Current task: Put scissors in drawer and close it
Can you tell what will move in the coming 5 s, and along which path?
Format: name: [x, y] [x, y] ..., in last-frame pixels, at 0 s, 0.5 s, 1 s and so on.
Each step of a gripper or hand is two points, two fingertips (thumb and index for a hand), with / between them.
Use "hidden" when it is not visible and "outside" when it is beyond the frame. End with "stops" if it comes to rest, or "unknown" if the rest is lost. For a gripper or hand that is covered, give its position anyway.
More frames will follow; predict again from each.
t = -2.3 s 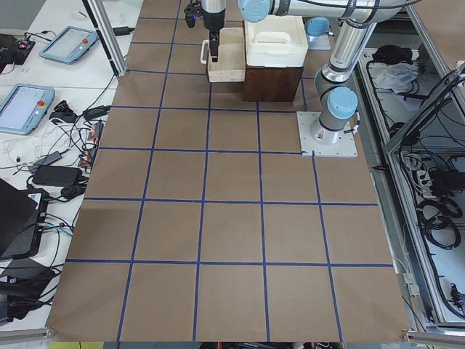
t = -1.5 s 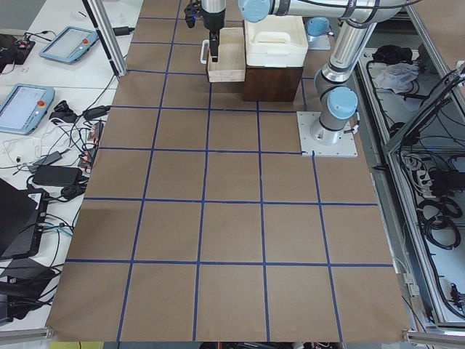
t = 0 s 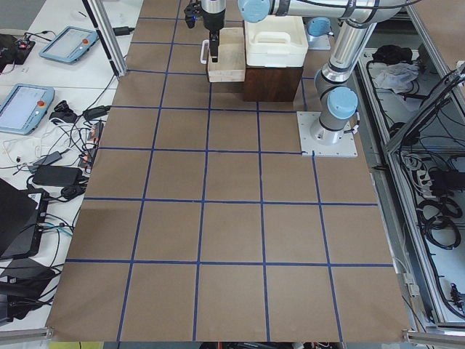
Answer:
robot's right gripper: outside outside outside outside outside outside outside [211, 3]/outside [209, 7]/[197, 3] [210, 8]/[198, 5] [209, 9]/[198, 8]

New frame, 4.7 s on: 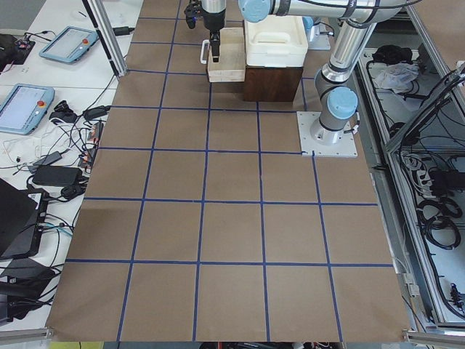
orange-handled scissors: hidden hidden hidden hidden hidden hidden hidden [221, 28] [222, 35] [224, 43] [226, 50]
robot's right gripper: [210, 8]/[198, 6] [209, 10]/[198, 8] [206, 10]/[201, 9] [205, 6]/[200, 5] outside outside [212, 4]/[205, 4] [223, 25]/[216, 24] [226, 43]/[219, 43] [230, 49]/[223, 49] [231, 50]/[223, 50]

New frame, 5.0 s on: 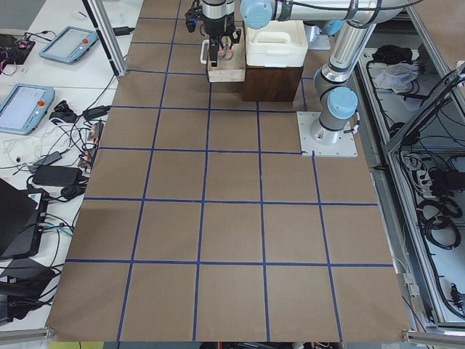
orange-handled scissors: [226, 50] [225, 55] [225, 60] stops
robot's left gripper: [215, 67]/[216, 51] [215, 67]/[216, 51] [215, 67]/[216, 51] [215, 67]/[216, 51] [215, 67]/[216, 51] [215, 67]/[216, 51] [215, 67]/[216, 51] [215, 67]/[216, 51] [215, 67]/[216, 51] [213, 68]/[214, 52] [192, 68]/[194, 53]
robot's right gripper: [231, 50]/[224, 50] [232, 47]/[219, 47] [227, 22]/[210, 19] outside outside outside stops

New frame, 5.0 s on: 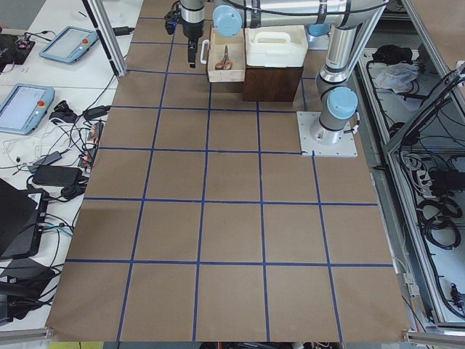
orange-handled scissors: [225, 60] [225, 60] [225, 60] [225, 60] [225, 60] [225, 60] [225, 59] [227, 59] [230, 59] [234, 59] [237, 60]
wooden drawer with white handle: [226, 55] [226, 55] [226, 55] [226, 55] [226, 55] [226, 55] [227, 55] [229, 55] [232, 55] [236, 55] [240, 55]
robot's left gripper: [193, 68]/[195, 53] [176, 68]/[179, 53] [176, 70]/[181, 56] [182, 74]/[187, 60] [190, 72]/[194, 58] [193, 71]/[198, 58] [195, 70]/[199, 57] [198, 68]/[202, 54] [201, 68]/[205, 54] [206, 70]/[209, 55] [212, 69]/[215, 54]

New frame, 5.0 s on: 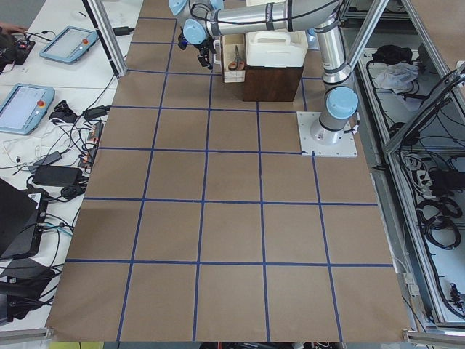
wooden drawer with white handle: [240, 55] [240, 55] [245, 55] [250, 55] [256, 55] [259, 55] stops
human hand: [17, 33]/[27, 30] [13, 29]/[23, 25] [12, 28]/[20, 22] [11, 27]/[18, 21] [11, 27]/[18, 20] [11, 27]/[17, 20] [11, 27]/[18, 22] [12, 27]/[18, 24] stops
robot's left gripper: [212, 69]/[215, 54] [216, 69]/[218, 55] [221, 70]/[223, 56] [226, 70]/[228, 56] [235, 69]/[236, 55] [238, 69]/[239, 56] [239, 68]/[239, 55] [240, 69]/[241, 55] [242, 69]/[243, 55] [244, 68]/[244, 55] [238, 69]/[239, 55]

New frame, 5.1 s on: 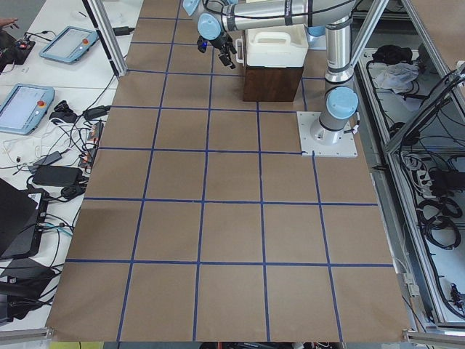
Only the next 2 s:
human hand: [12, 28]/[19, 27] [15, 31]/[22, 29] [17, 34]/[27, 31] stops
robot's left gripper: [234, 68]/[235, 54] [220, 63]/[220, 48] [214, 65]/[213, 50] [221, 63]/[219, 48] [219, 62]/[218, 48]

